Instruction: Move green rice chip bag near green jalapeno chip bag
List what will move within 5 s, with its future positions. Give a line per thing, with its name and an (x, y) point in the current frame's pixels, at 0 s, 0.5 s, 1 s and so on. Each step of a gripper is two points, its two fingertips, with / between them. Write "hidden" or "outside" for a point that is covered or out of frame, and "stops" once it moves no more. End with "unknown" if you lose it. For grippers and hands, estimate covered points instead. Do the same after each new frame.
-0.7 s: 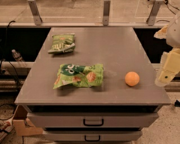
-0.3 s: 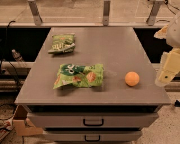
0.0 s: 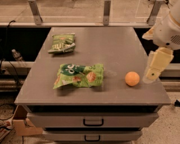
green rice chip bag: (79, 76) (79, 76) (79, 76) (79, 76) (79, 76) (79, 75) (78, 75) (84, 67) (90, 60) (96, 50) (98, 43)
robot gripper with yellow fingers: (147, 81)/(143, 37) (126, 82)/(124, 43) (114, 83)/(111, 47) (106, 85)/(102, 50) (97, 87)/(91, 52) (89, 86)/(83, 56) (84, 82)/(80, 64) (88, 71)/(86, 57) (93, 61)/(91, 51) (98, 49)/(98, 42) (99, 43)/(99, 35)

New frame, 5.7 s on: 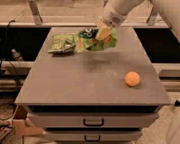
green rice chip bag: (96, 40) (94, 38) (91, 36) (89, 34) (83, 36) (81, 37) (80, 38) stops
green jalapeno chip bag: (62, 44) (62, 44) (62, 44) (62, 44) (60, 44) stops
robot gripper with yellow fingers: (97, 39)/(97, 32) (96, 37)/(95, 30) (94, 35)/(93, 29) (92, 34)/(91, 28) (86, 36)/(85, 30) (83, 37)/(83, 30) (82, 40)/(82, 30) (81, 43)/(81, 29) (83, 49)/(80, 26) (86, 44)/(84, 16) (90, 40)/(88, 6)

